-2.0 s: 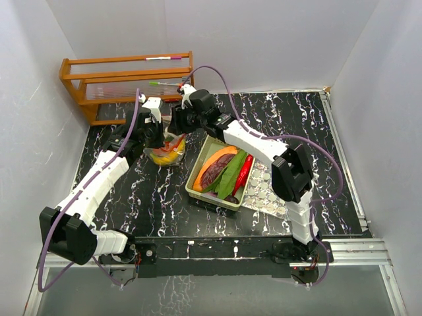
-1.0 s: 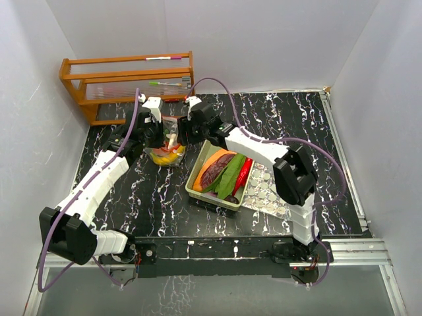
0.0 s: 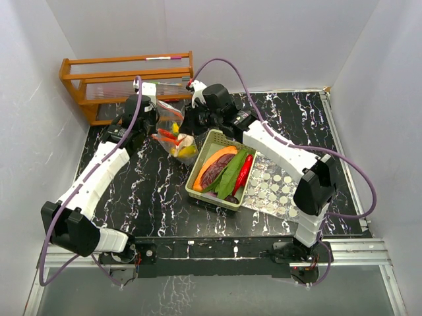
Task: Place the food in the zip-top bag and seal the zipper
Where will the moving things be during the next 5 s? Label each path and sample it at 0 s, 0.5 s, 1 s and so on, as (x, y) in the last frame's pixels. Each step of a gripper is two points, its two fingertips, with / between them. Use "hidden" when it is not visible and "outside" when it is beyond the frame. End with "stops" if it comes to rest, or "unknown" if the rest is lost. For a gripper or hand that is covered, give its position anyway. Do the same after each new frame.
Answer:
red-zipper clear bag of toy food: (174, 134) (174, 136) (177, 135) (176, 131) (174, 130) (174, 131) (179, 133) (187, 136) (195, 140) (197, 137) (198, 134)
robot's left gripper: (148, 122)/(149, 122) (158, 119)/(166, 120) (152, 118)/(176, 125) (159, 141)/(178, 149) (170, 144)/(186, 150) (172, 145)/(178, 146) (155, 139)/(156, 140) (163, 150)/(168, 152) (165, 147)/(182, 154) (171, 146)/(193, 157) (174, 147)/(196, 159)
robot's right gripper: (179, 130)/(181, 129) (182, 145)/(183, 145) (183, 133)/(184, 134) (179, 118)/(180, 119) (175, 113)/(176, 114) (175, 119)/(176, 119) (182, 120)/(186, 122) (186, 119)/(193, 119) (203, 124)/(224, 121) (212, 142)/(233, 139) (207, 148)/(227, 148)

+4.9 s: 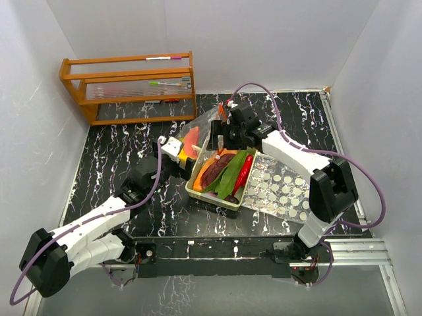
red-zipper clear bag of toy food: (198, 134) (196, 132) (194, 128) (196, 124) (195, 123) (195, 123) (189, 128) (180, 135) (177, 142) (179, 156) (179, 159)
robot's left gripper: (174, 147)/(196, 159) (178, 146)/(199, 160) (180, 145)/(198, 164) (180, 135)/(200, 151) (182, 130)/(202, 143) (185, 129)/(202, 139) (193, 132)/(194, 132) (164, 125)/(165, 125) (174, 123)/(175, 124) (182, 142)/(182, 143) (182, 143)/(183, 143)
robot's right gripper: (208, 148)/(227, 148) (210, 144)/(215, 145) (204, 129)/(205, 129) (200, 125)/(202, 126) (199, 126)/(201, 126) (199, 126)/(200, 126) (198, 125)/(200, 125) (209, 120)/(219, 116) (206, 126)/(211, 111) (188, 133)/(189, 117) (179, 137)/(178, 125)

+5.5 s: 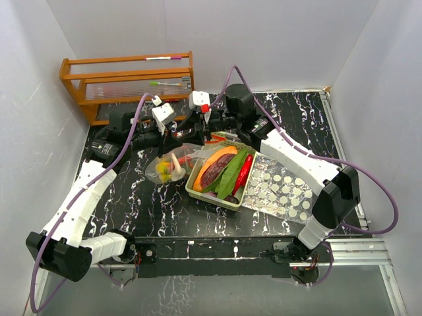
red-zipper clear bag of toy food: (179, 159) (180, 158) (179, 158) (177, 158) (177, 159) (177, 157) (173, 160) (164, 151) (159, 141) (150, 148) (136, 167)
robot's left gripper: (182, 143)/(183, 143) (182, 143)/(183, 143) (181, 141)/(181, 142) (179, 140)/(180, 141) (179, 133)/(184, 140) (184, 136)/(185, 137) (176, 137)/(177, 138) (157, 122)/(158, 123) (150, 116)/(152, 116) (135, 111)/(136, 112) (119, 116)/(147, 116)
robot's right gripper: (177, 139)/(176, 129) (176, 135)/(176, 130) (176, 132)/(176, 129) (177, 133)/(177, 130) (179, 138)/(179, 135) (179, 135)/(179, 132) (183, 133)/(183, 130) (196, 141)/(196, 139) (202, 136)/(208, 126) (216, 123)/(238, 117) (259, 145)/(281, 152)

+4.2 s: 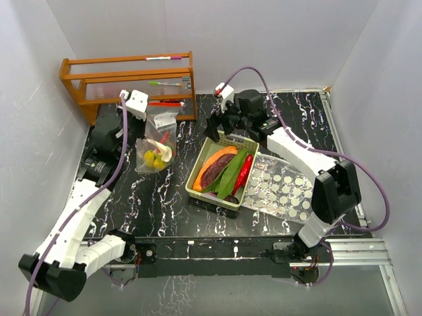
red-zipper clear bag of toy food: (158, 138) (144, 156) (137, 166) (139, 166) (140, 166) (140, 166) (140, 166) (140, 166) (140, 165) stops
white polka-dot zip-top bag: (278, 189) (278, 189) (278, 189) (278, 189) (279, 189) (281, 188) (281, 186) (282, 185) (265, 163) (247, 140) (230, 118)
robot's left gripper: (143, 111)/(144, 112) (118, 112)/(139, 112) (126, 114)/(153, 116) (142, 113)/(167, 118) (143, 113)/(168, 118) (143, 114)/(168, 119) (143, 116)/(168, 122) (143, 116)/(168, 122) (147, 117)/(171, 123) (153, 103)/(177, 109) (165, 89)/(181, 96)
robot's right gripper: (203, 133)/(218, 118) (240, 132)/(263, 135) (277, 150)/(298, 162) (293, 165)/(311, 181) (286, 173)/(304, 188) (297, 164)/(315, 178) (308, 168)/(325, 183) (305, 176)/(312, 183) (311, 150)/(312, 151) (293, 95)/(294, 96) (240, 96)/(242, 95)

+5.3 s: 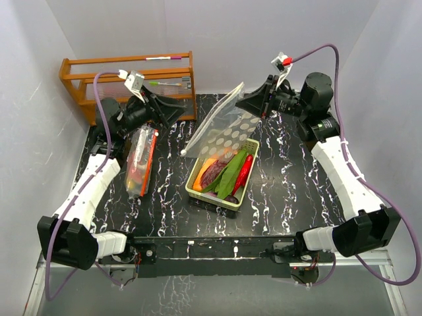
red-zipper clear bag of toy food: (140, 162) (140, 162) (140, 163) (140, 163) (141, 164) (142, 165) (145, 165) (152, 169) (155, 171) stops
white polka-dot zip-top bag: (222, 126) (212, 132) (204, 136) (204, 136) (204, 137) (198, 134) (189, 129) (190, 134) stops
robot's left gripper: (178, 100)/(188, 107) (189, 108)/(191, 124) (194, 116)/(197, 127) (195, 121)/(197, 128) (195, 128)/(196, 131) (191, 124)/(192, 125) (184, 114)/(185, 114) (186, 119)/(186, 119) stops
robot's right gripper: (236, 102)/(237, 101) (223, 108)/(223, 107) (212, 111)/(212, 110) (212, 111)/(213, 110) (213, 111)/(213, 110) (213, 103)/(225, 96) (178, 105)/(194, 101) (182, 106)/(198, 105) (188, 96)/(204, 96) (190, 100)/(202, 100) (188, 103)/(201, 103)

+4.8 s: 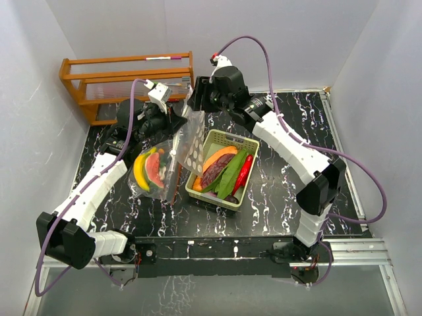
white polka-dot zip-top bag: (189, 136) (190, 134) (190, 136) (191, 137) (195, 136) (198, 135) (195, 130) (187, 121) (180, 125) (174, 127) (168, 130)
robot's left gripper: (186, 118)/(187, 119) (186, 117)/(187, 118) (187, 118)/(187, 118) (188, 119)/(189, 119) (184, 116)/(191, 120) (189, 119)/(197, 123) (195, 128)/(196, 129) (160, 111)/(161, 112) (141, 112)/(142, 112) (139, 111)/(140, 111) (162, 126)/(163, 126)
robot's right gripper: (188, 102)/(201, 102) (188, 103)/(199, 103) (187, 106)/(196, 106) (188, 108)/(191, 108) (198, 112)/(199, 112) (200, 112)/(202, 112) (200, 107)/(202, 107) (208, 110)/(210, 110) (197, 126)/(210, 123) (206, 133)/(224, 131) (218, 165)/(235, 166)

